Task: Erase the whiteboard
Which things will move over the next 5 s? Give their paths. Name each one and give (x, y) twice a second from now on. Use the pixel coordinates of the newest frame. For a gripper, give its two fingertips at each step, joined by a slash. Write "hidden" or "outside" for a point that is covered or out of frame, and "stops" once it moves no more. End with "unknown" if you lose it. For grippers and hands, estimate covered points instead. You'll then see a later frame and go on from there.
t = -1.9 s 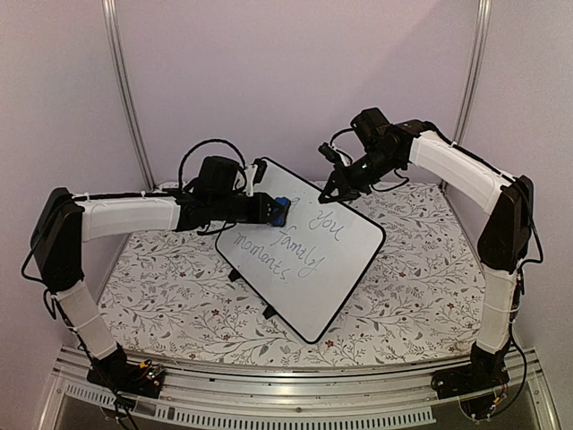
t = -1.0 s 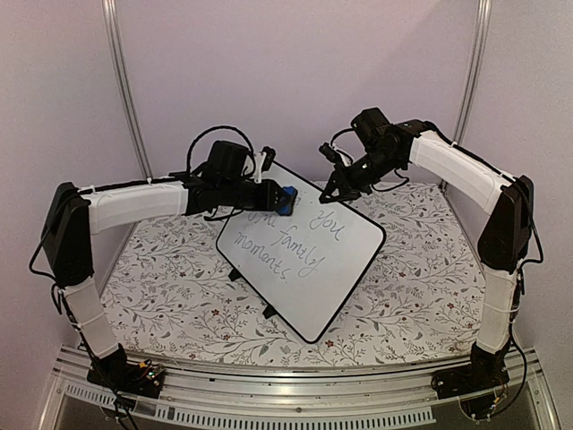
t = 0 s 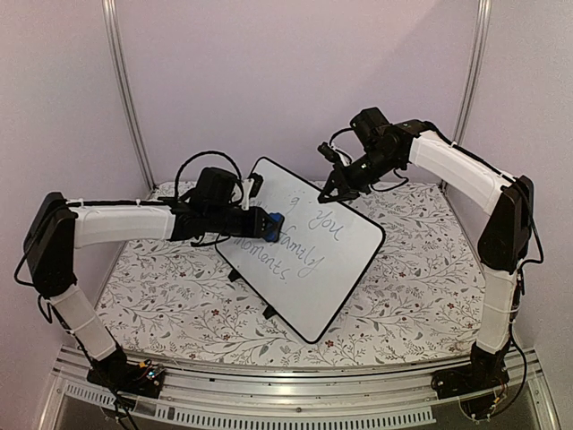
blue eraser: (273, 228) (278, 224) (282, 219) (279, 228) (289, 209) (288, 213) (285, 224) (301, 213) (304, 218) (294, 224) (301, 218)
robot's left gripper: (272, 226)/(276, 226) (288, 201)/(292, 201) (283, 212)/(287, 212) (275, 231)/(279, 231) (288, 207)/(292, 207) (287, 208)/(291, 209) (281, 226)/(285, 226) (301, 206)/(305, 206) (304, 227)/(309, 227) (289, 224)/(293, 225) (300, 216)/(304, 217)

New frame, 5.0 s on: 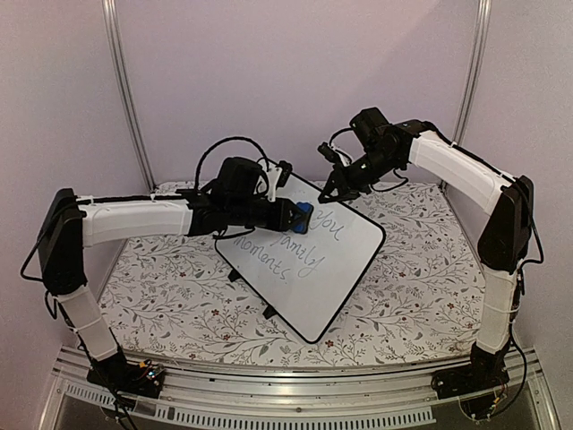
blue eraser: (302, 218) (304, 235) (311, 227) (312, 224) (312, 220) (307, 225) (301, 235) (300, 240) (304, 238) (315, 226) (319, 221)
robot's left gripper: (300, 218)/(304, 218) (302, 234)/(306, 235) (309, 224)/(313, 224) (307, 220)/(311, 221) (308, 213)/(312, 214) (299, 227)/(303, 228) (298, 235)/(302, 235) (294, 243)/(298, 244) (303, 235)/(307, 236) (315, 220)/(319, 221) (318, 216)/(323, 217)

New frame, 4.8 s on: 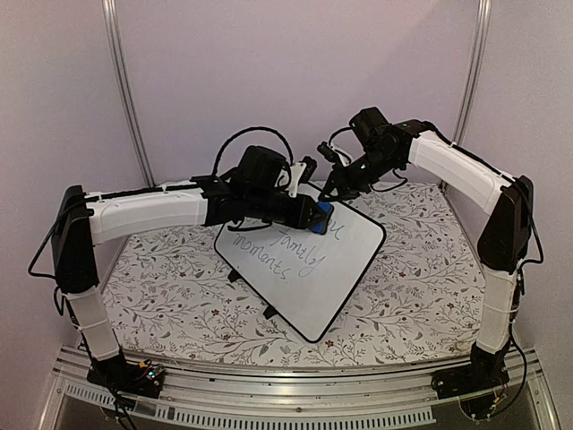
blue eraser: (321, 218) (315, 228) (308, 237) (301, 246) (306, 238) (318, 221) (314, 227) (310, 233) (312, 231) (321, 221) (316, 231)
robot's left gripper: (319, 215)/(323, 216) (311, 227)/(315, 228) (297, 247)/(301, 248) (298, 244)/(302, 246) (303, 234)/(307, 236) (315, 216)/(318, 218) (315, 215)/(319, 217) (305, 233)/(309, 235) (306, 234)/(310, 236) (320, 217)/(324, 218) (314, 225)/(318, 226)

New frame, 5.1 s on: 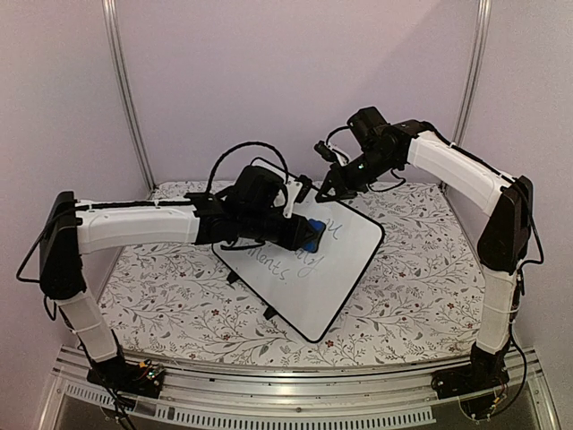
blue eraser: (313, 236) (311, 248) (323, 233) (325, 235) (323, 240) (332, 236) (332, 243) (331, 256) (333, 246) (333, 236) (310, 254)
robot's left gripper: (310, 234)/(314, 235) (308, 247)/(312, 248) (319, 229)/(324, 231) (318, 229)/(323, 230) (305, 251)/(309, 252) (330, 231)/(335, 232) (328, 239)/(333, 240) (327, 256)/(331, 258) (327, 243)/(331, 244) (330, 229)/(335, 231) (304, 251)/(309, 252)

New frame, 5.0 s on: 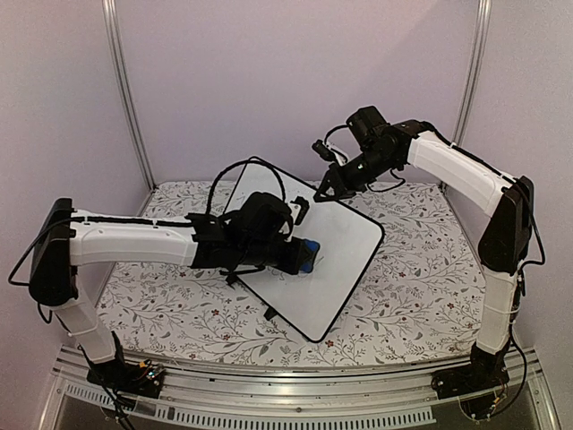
blue eraser: (308, 255) (256, 216) (229, 202) (217, 195) (219, 198) (221, 201) (224, 204) (223, 212) (221, 223) (219, 233) (223, 215)
robot's left gripper: (303, 252)/(307, 253) (252, 214)/(256, 214) (225, 200)/(229, 200) (214, 193)/(218, 194) (216, 203)/(220, 203) (216, 199)/(220, 199) (222, 203)/(226, 203) (224, 206)/(228, 207) (221, 223)/(225, 224) (218, 232)/(222, 232) (221, 215)/(225, 215)

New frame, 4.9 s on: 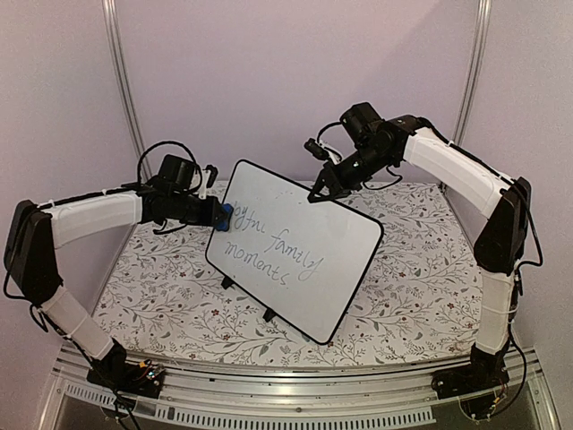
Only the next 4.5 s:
blue eraser: (224, 217) (218, 205) stops
robot's left gripper: (221, 215)/(225, 216) (216, 203)/(220, 203) stops

